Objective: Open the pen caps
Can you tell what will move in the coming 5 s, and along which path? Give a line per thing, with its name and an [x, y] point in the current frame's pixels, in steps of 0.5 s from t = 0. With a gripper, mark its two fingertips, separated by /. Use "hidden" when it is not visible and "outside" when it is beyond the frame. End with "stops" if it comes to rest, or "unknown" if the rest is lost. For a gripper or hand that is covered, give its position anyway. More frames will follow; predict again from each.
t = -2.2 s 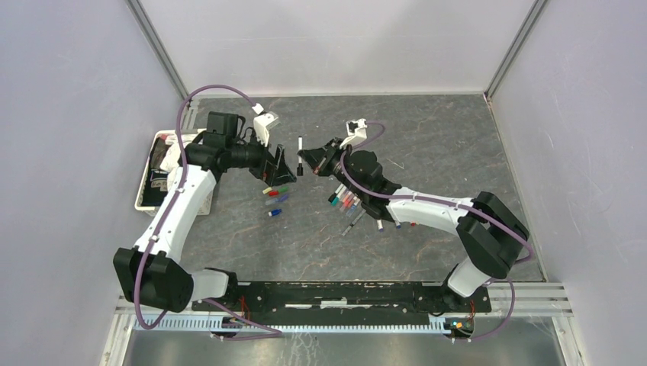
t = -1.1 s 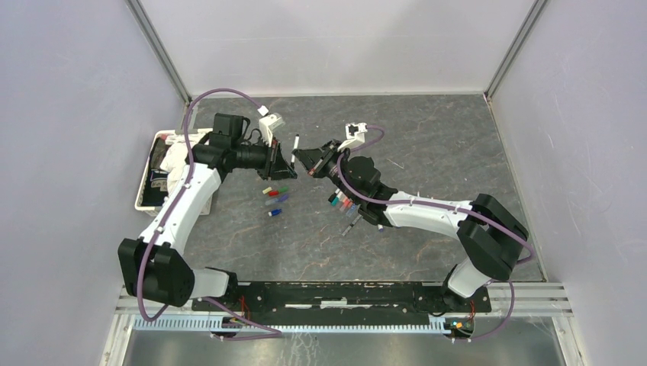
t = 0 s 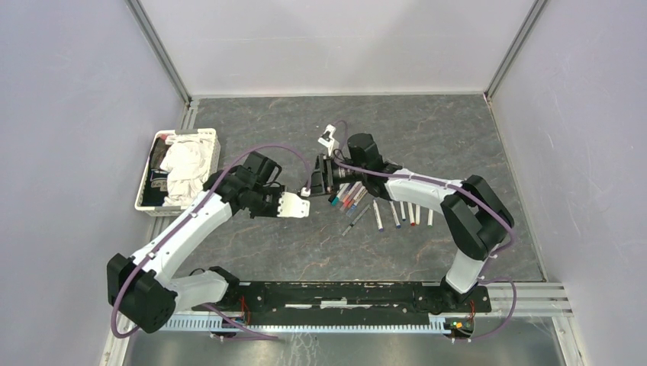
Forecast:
white marker with black tip: hidden hidden hidden [313, 224] [313, 223] [313, 222] [330, 231] hidden hidden [406, 208] [406, 208]
robot's left gripper: [273, 207]/[273, 209] [277, 208]/[276, 210] [281, 205]/[278, 220] [293, 214]/[288, 233] [292, 219]/[291, 221] [290, 219]/[289, 221] [264, 202]/[263, 205] [280, 206]/[280, 208] [285, 204]/[286, 208] [287, 167]/[295, 192] [267, 141]/[284, 165]
robot's right gripper: [298, 195]/[303, 195] [290, 213]/[292, 214] [295, 219]/[295, 219] [304, 225]/[304, 225] [301, 221]/[302, 221] [295, 225]/[295, 225] [321, 234]/[321, 234] [347, 209]/[347, 209] [396, 196]/[397, 196] [405, 198]/[405, 198] [402, 200]/[410, 200]

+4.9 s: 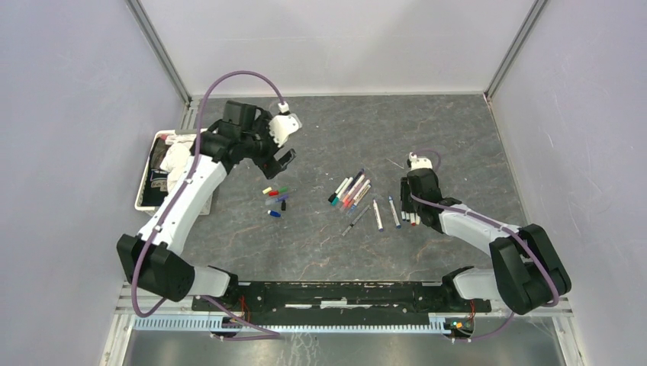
white marker with black tip: [339, 189] [339, 189] [339, 189] [339, 189] [336, 185] [333, 185] [329, 184] [328, 184] [326, 181] [308, 165] [289, 160]
black pen cap: [332, 197] [332, 197] [332, 197] [332, 197] [328, 194] [327, 194] [328, 195] [332, 195] [330, 191] [311, 178] [289, 176]
robot's left gripper: [270, 142]/[286, 166] [258, 142]/[277, 162] [258, 158]/[276, 178] [260, 160]/[278, 179] [261, 163]/[278, 182] [262, 166]/[279, 185] [261, 168]/[278, 188] [261, 168]/[278, 188] [262, 169]/[278, 189] [273, 171]/[288, 188] [288, 173]/[298, 186]
robot's right gripper: [402, 200]/[410, 200] [379, 177]/[389, 175] [337, 178]/[347, 175] [335, 187]/[345, 184] [331, 184]/[341, 181] [320, 176]/[329, 173] [329, 190]/[337, 187] [328, 184]/[336, 182] [326, 180]/[326, 180] [308, 160]/[308, 160] [289, 158]/[289, 158]

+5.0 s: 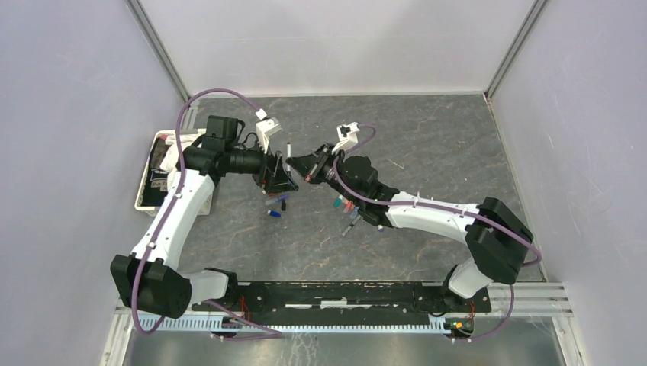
white marker with black tip: [289, 160] [289, 161] hidden hidden hidden hidden [306, 217] hidden hidden [340, 220] [380, 205]
robot's left gripper: [287, 173]/[298, 187] [290, 181]/[290, 181] [269, 196]/[269, 196] [271, 208]/[270, 209] [269, 208]/[269, 208] [273, 203]/[271, 215] [286, 207]/[283, 222] [288, 214]/[286, 223] [287, 215]/[286, 218] [273, 204]/[272, 208] [288, 207]/[288, 210]
robot's right gripper: [290, 158]/[290, 158] [290, 157]/[290, 157] [301, 150]/[309, 150] [284, 196]/[290, 195] [282, 211]/[287, 211] [283, 213]/[283, 213] [299, 220]/[299, 220] [298, 218]/[298, 218] [298, 216]/[298, 216] [334, 225]/[334, 225] [377, 200]/[377, 200]

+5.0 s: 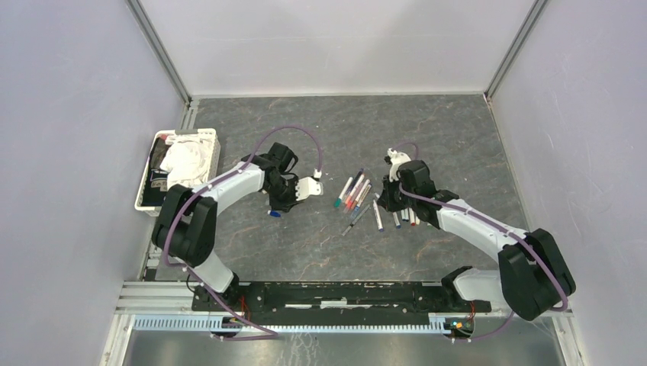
white marker with teal tip: [344, 192] [344, 192] [344, 192] [344, 192] [344, 192] [341, 191] [339, 190] [320, 176] [303, 164] [294, 159] [290, 163]
teal pen cap: [338, 203] [338, 203] [338, 203] [338, 203] [338, 203] [340, 202] [342, 201] [323, 191] [303, 181] [293, 177] hidden
robot's left gripper: [288, 207]/[288, 210] [287, 194]/[291, 214] [277, 155]/[288, 179] [241, 142]/[262, 161] [241, 152]/[263, 169] [243, 152]/[264, 170] [245, 153]/[266, 170] [250, 156]/[271, 172] [277, 170]/[293, 184] [293, 176]/[301, 186] [291, 182]/[291, 183]
robot's right gripper: [380, 201]/[380, 201] [388, 202]/[388, 202] [385, 203]/[392, 202] [349, 170]/[359, 168] [342, 181]/[351, 179] [342, 184]/[351, 182] [337, 181]/[340, 180] [317, 175]/[317, 175] [306, 146]/[306, 146] [296, 146]/[296, 146] [299, 151]/[302, 151]

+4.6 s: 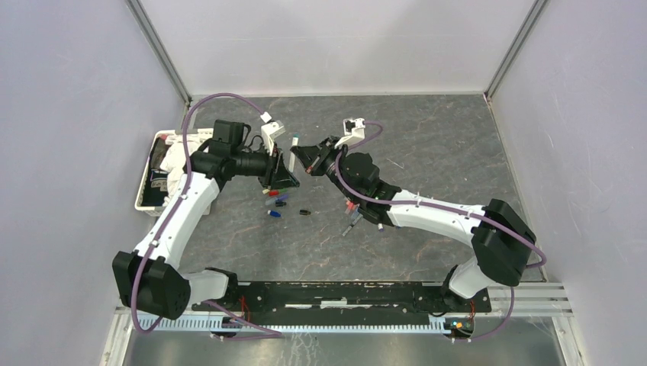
white marker with teal tip: [293, 159] [289, 165] [292, 190] hidden hidden hidden [314, 223] [315, 221] [322, 221] [342, 223] [383, 204]
teal pen cap: [291, 176] hidden hidden hidden hidden hidden [294, 222] hidden hidden hidden hidden
robot's left gripper: [296, 179]/[299, 183] [284, 184]/[285, 185] [275, 199]/[275, 200] [276, 210]/[276, 211] [278, 210]/[278, 211] [280, 209]/[278, 218] [292, 217]/[289, 229] [293, 222]/[293, 223] [284, 213]/[284, 214] [269, 199]/[269, 200] [284, 208]/[284, 211]
robot's right gripper: [295, 147]/[295, 147] [302, 149]/[308, 149] [309, 161]/[318, 159] [301, 195]/[306, 194] [292, 214]/[296, 213] [290, 217]/[291, 216] [305, 226]/[305, 226] [303, 224]/[303, 223] [312, 222]/[313, 221] [337, 222]/[338, 221] [380, 202]/[382, 202]

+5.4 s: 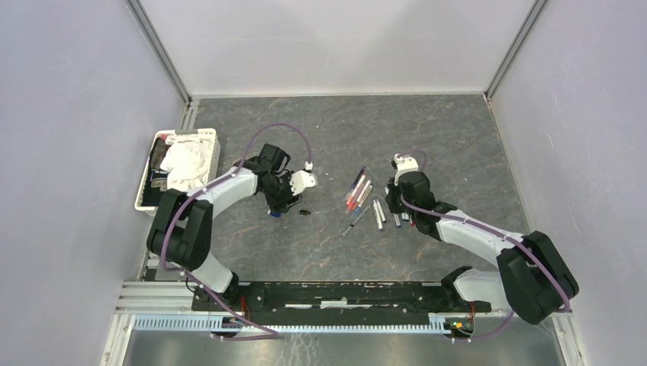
robot's left gripper: [284, 197]/[287, 211] [279, 157]/[291, 181] [258, 146]/[276, 168] [257, 150]/[275, 172] [258, 151]/[275, 173] [258, 158]/[276, 180] [258, 158]/[276, 180] [259, 160]/[276, 181] stops
robot's right gripper: [388, 197]/[390, 197] [388, 205]/[391, 204] [384, 201]/[390, 200] [353, 214]/[363, 212] [351, 216]/[361, 213] [349, 210]/[357, 208] [352, 213]/[359, 210] [345, 207]/[353, 203] [338, 225]/[344, 214] [340, 225]/[344, 210] [335, 224]/[336, 221]

